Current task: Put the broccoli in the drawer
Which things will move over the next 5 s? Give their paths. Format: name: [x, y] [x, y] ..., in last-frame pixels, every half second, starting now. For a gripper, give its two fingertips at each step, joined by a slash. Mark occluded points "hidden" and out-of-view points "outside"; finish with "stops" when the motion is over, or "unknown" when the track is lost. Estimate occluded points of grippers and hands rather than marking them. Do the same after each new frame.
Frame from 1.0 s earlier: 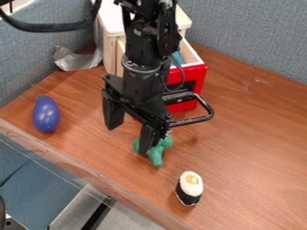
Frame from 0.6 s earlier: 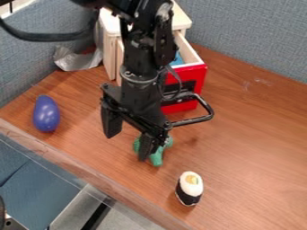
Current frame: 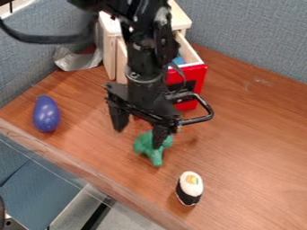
green toy broccoli: [153, 146] [153, 146] [151, 146] [149, 146] [155, 147] [164, 128] [167, 76] [161, 27] [158, 30] [151, 48] [148, 61]
black robot gripper: [119, 131]/[157, 147] [130, 139]/[167, 151] [131, 143]/[163, 152] [130, 146]/[159, 153] [134, 149]/[162, 156] [142, 130]/[171, 138] [144, 79]/[173, 81] [138, 32]/[167, 29] [137, 34]/[163, 32] [133, 43]/[163, 41] [128, 42]/[164, 42]

